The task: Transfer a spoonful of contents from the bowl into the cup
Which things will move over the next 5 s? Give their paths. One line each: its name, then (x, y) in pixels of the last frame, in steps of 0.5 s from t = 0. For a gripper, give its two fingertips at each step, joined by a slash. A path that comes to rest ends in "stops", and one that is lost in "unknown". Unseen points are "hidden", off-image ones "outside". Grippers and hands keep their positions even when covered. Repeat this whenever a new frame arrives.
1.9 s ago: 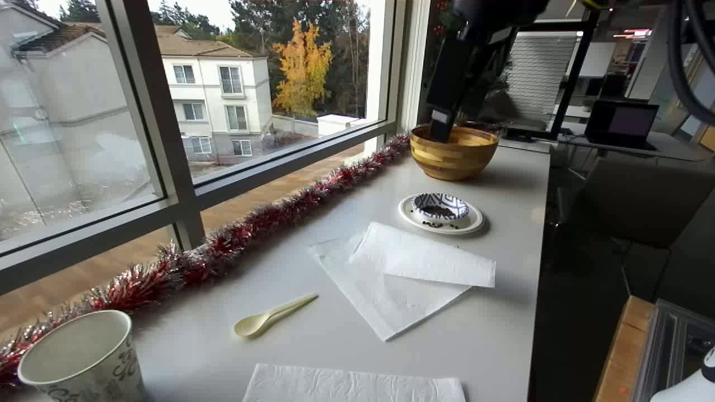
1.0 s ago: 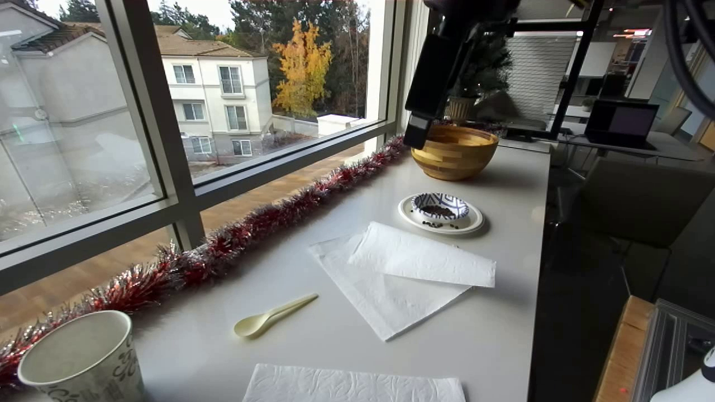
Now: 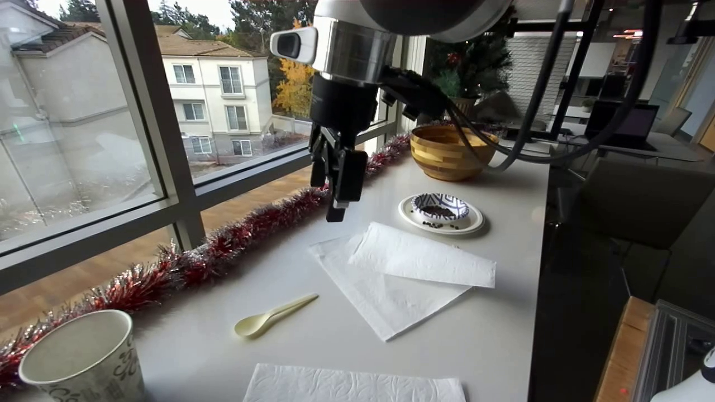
cream plastic spoon: (271, 317) (271, 317) (271, 317) (271, 317) (271, 317) (271, 317) (271, 317) (272, 313) (286, 293) (340, 226) (384, 181)
gripper: (319, 185)/(334, 217) (273, 241)/(305, 274) (255, 254)/(289, 288) (262, 260)/(297, 292) (277, 269)/(309, 299) (265, 289)/(296, 319) (263, 304)/(284, 325) (265, 311)/(276, 322) (282, 293)/(285, 298) (331, 229)/(333, 233) (394, 171)/(394, 174)

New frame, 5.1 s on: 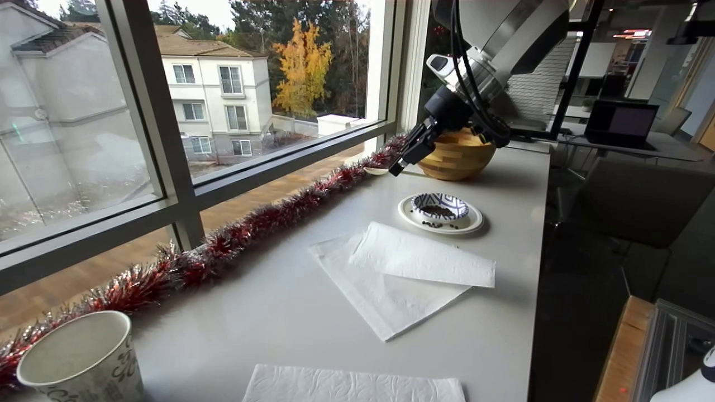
cream plastic spoon: (394, 172) (399, 176) (433, 190) (457, 197) (450, 192) (443, 196) (446, 200) (449, 205) (450, 208) (445, 209) (441, 210)
gripper: (394, 172)/(394, 174) (396, 175)/(396, 178) (430, 187)/(429, 190) (468, 195)/(465, 198) (451, 186)/(448, 189) (444, 189)/(441, 192) (458, 197)/(456, 200) (461, 199)/(459, 203) (463, 200)/(462, 204) (456, 203)/(454, 207) (448, 205)/(446, 209)

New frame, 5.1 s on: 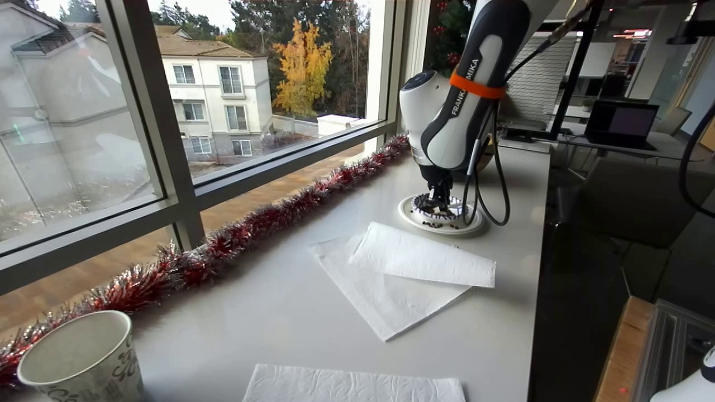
cream plastic spoon: (440, 210) (438, 211) (436, 212) (437, 212) (440, 212) (443, 211) (446, 211) (450, 210) (453, 205) stops
gripper: (446, 205)/(444, 209) (440, 208)/(438, 212) (439, 210)/(437, 213) (439, 210)/(437, 213) (438, 210)/(438, 213) (441, 211)/(441, 214) (444, 212)/(445, 214) (450, 211)/(451, 213) (455, 204)/(455, 207) (454, 199)/(456, 201) (458, 203)/(461, 204)

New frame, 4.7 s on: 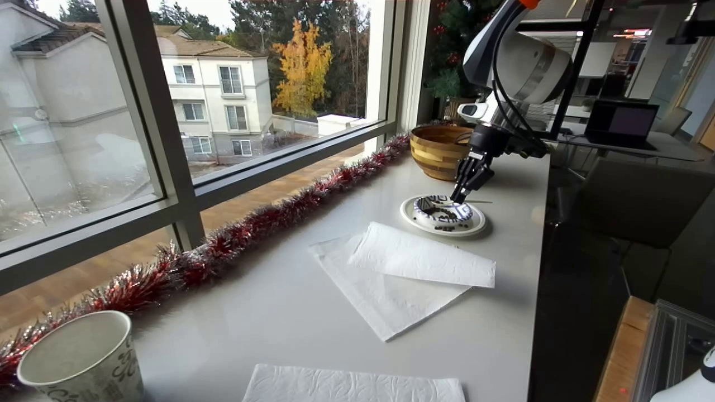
cream plastic spoon: (455, 202) (453, 197) (438, 184) (391, 183) (376, 183) (372, 183) (333, 184) (266, 201) (210, 229) (155, 258) (129, 282)
spoonful of coffee beans: (435, 201) (432, 197) (417, 186) (368, 188) (351, 189) (346, 190) (305, 194) (234, 212) (173, 245) (114, 278) (84, 311)
gripper: (457, 202)/(459, 204) (455, 197)/(457, 198) (436, 184)/(438, 187) (393, 183)/(396, 187) (369, 181)/(372, 186) (369, 181)/(372, 186) (328, 181)/(332, 186) (267, 192)/(272, 198) (182, 221)/(188, 229) (129, 248)/(134, 256) (124, 279)/(129, 287)

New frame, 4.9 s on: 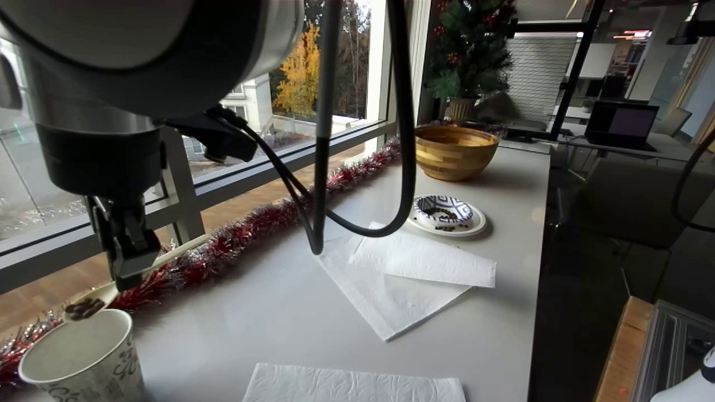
cream plastic spoon: (130, 280) (125, 292) (129, 287) (133, 281) (133, 269) (116, 259) (95, 271) (92, 253) (97, 248) (140, 291) (183, 334)
spoonful of coffee beans: (84, 308) (83, 325) (89, 321) (96, 319) (99, 313) (86, 315) hidden hidden hidden hidden hidden
gripper: (125, 275)/(129, 283) (119, 288)/(124, 296) (114, 287)/(120, 295) (125, 280)/(132, 288) (124, 268)/(132, 276) (102, 259)/(112, 266) (80, 268)/(91, 275) (75, 249)/(86, 256) (81, 249)/(92, 257) (127, 206)/(133, 214) (178, 262)/(185, 270)

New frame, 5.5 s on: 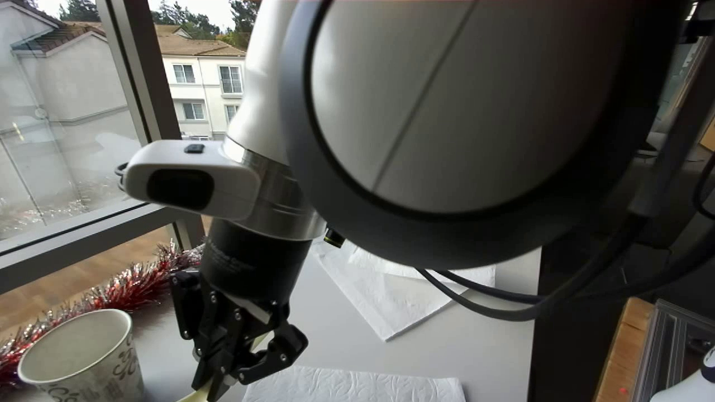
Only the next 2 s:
cream plastic spoon: (223, 374) (239, 384) hidden hidden hidden
gripper: (205, 383)/(216, 392) (210, 389)/(221, 398) outside outside outside

